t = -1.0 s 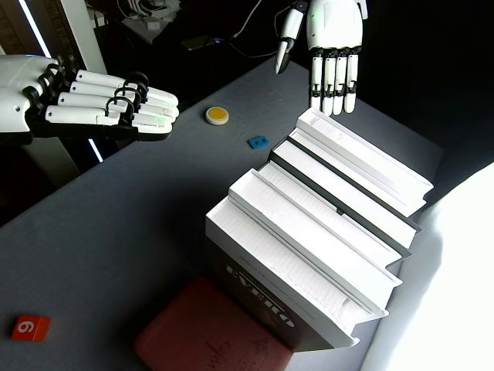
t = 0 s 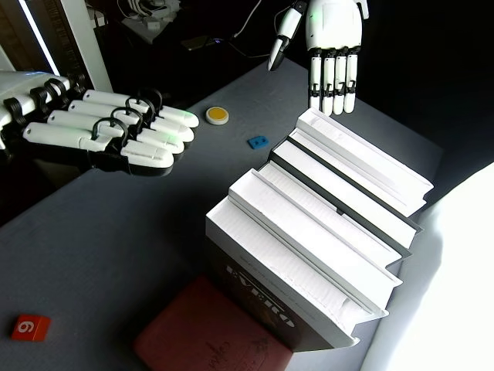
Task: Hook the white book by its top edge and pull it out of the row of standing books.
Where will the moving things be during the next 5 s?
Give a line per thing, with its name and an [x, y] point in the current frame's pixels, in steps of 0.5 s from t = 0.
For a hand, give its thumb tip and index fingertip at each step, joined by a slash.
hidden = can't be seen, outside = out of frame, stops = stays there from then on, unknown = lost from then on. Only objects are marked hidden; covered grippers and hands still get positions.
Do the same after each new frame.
white hardcover book: [293, 260] [293, 260] [293, 260] [296, 264] [301, 270] [296, 264] [282, 247] [268, 230] [253, 215] [237, 208] [228, 213]
left robot hand: [104, 128]/[198, 121] [138, 152]/[233, 148] [163, 169]/[258, 166] [174, 177]/[267, 172] [182, 183]/[275, 178] [173, 179]/[265, 175] [149, 164]/[238, 162] [126, 148]/[211, 148] [106, 135]/[185, 138] [95, 136]/[166, 143] [97, 152]/[160, 163]

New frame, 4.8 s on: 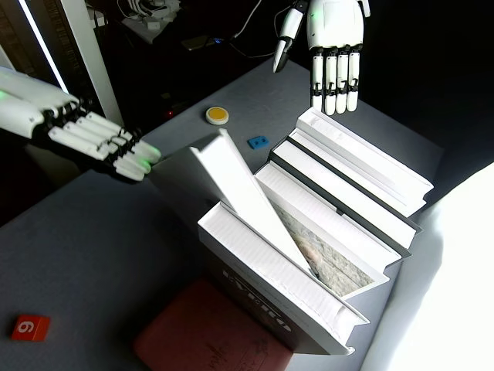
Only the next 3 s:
white hardcover book: [231, 210] [225, 218] [222, 224] [218, 230] stops
left robot hand: [93, 145]/[160, 155] [104, 162]/[160, 175] [108, 170]/[157, 184] [100, 166]/[154, 184] [85, 139]/[146, 152] [93, 107]/[170, 117] [123, 85]/[209, 86]

